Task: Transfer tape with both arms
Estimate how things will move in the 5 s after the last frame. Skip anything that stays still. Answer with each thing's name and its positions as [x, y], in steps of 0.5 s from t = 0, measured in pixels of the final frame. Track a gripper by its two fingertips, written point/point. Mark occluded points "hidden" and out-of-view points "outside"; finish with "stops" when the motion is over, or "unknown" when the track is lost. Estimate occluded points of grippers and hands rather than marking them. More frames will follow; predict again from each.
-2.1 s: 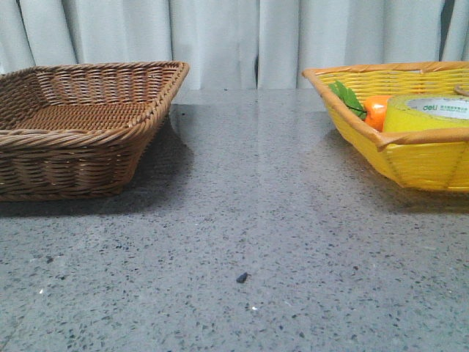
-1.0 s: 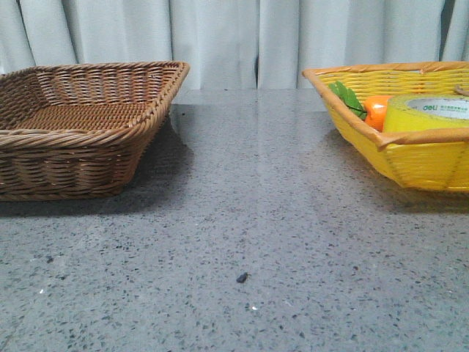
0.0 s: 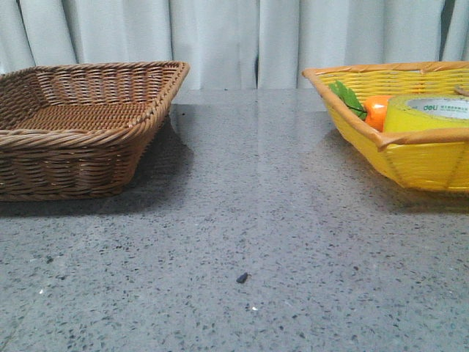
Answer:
yellow tape roll: [447, 138] [447, 138] [447, 138] [447, 138] [447, 138] [447, 138] [449, 138] [455, 124] [391, 45] [296, 67] [259, 124]
robot's right gripper: outside outside outside outside outside [417, 92]/[450, 90] [405, 161]/[436, 156] [414, 158]/[425, 157] [380, 37]/[390, 36] [240, 113]/[250, 110] [222, 168]/[242, 159]

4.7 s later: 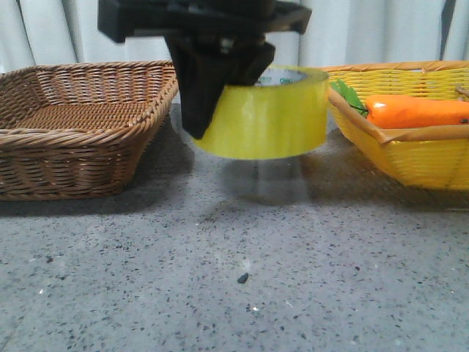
yellow tape roll: [262, 112] [257, 133] [252, 154] [251, 162] [251, 162] [251, 162] [246, 162] [244, 156] [221, 55] [148, 44] [62, 103]
robot's left gripper: outside outside outside outside [171, 30]/[217, 23] [280, 128]/[330, 140] [287, 184]/[330, 202] [302, 188]/[320, 196] [299, 80]/[314, 84] [152, 46]/[164, 50] [122, 115]/[134, 118]
robot's right gripper: [227, 141]/[238, 137] [220, 160]/[243, 150] [251, 5]/[251, 5] outside outside stops

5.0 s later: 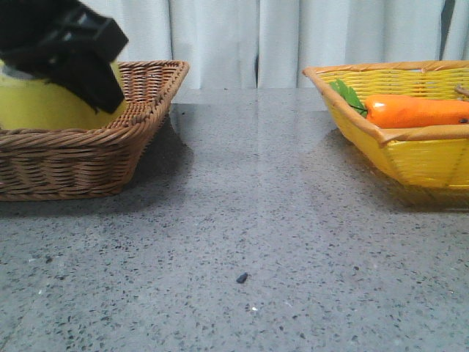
yellow tape roll: [59, 105] [66, 136] stops
robot's left gripper: [122, 117]/[134, 120] [125, 130]/[147, 134] outside outside outside stops

